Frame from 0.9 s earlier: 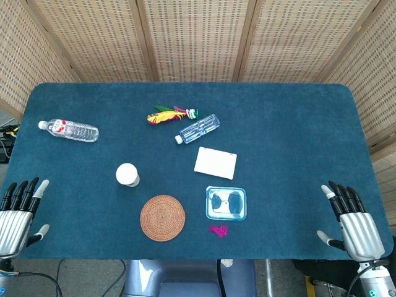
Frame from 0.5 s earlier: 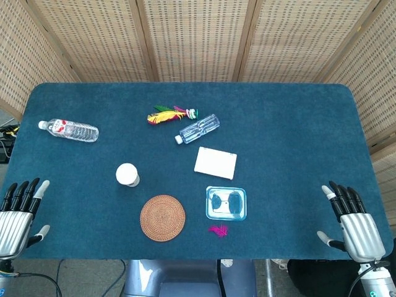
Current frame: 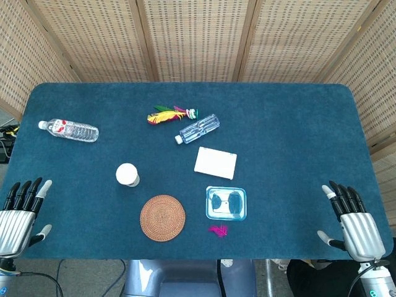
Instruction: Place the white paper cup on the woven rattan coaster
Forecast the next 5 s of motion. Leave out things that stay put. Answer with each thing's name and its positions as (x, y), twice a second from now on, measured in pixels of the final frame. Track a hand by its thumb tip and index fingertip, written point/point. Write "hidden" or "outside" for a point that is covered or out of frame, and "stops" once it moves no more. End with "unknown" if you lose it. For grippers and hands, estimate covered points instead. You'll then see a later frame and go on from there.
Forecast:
white paper cup: (127, 174) (127, 174) (127, 174) (127, 174) (127, 174) (127, 174) (127, 174) (127, 176) (138, 182) (157, 206) (158, 217)
left robot hand: (50, 226)/(50, 181) (53, 226)/(54, 181) (68, 218)/(76, 174) (90, 206)/(106, 165) (105, 194)/(124, 157) (118, 191)/(139, 156) (120, 187)/(136, 162) (120, 187)/(132, 165) (130, 191)/(144, 171) (146, 213)/(164, 196) (148, 225)/(167, 208)
right robot hand: (319, 232)/(324, 186) (319, 232)/(324, 186) (320, 232)/(325, 186) (322, 230)/(327, 185) (324, 229)/(331, 184) (325, 228)/(334, 183) (327, 228)/(336, 182) (327, 228)/(337, 182) (327, 228)/(336, 181) (328, 227)/(339, 181) (331, 227)/(342, 181)

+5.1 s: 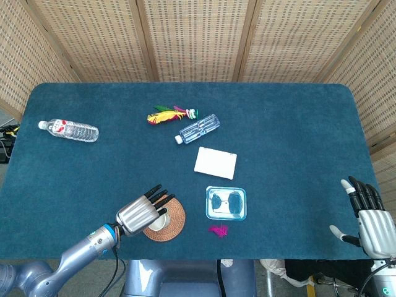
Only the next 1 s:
left robot hand: (148, 227)/(167, 210) (144, 226)/(173, 200) (137, 220)/(168, 188)

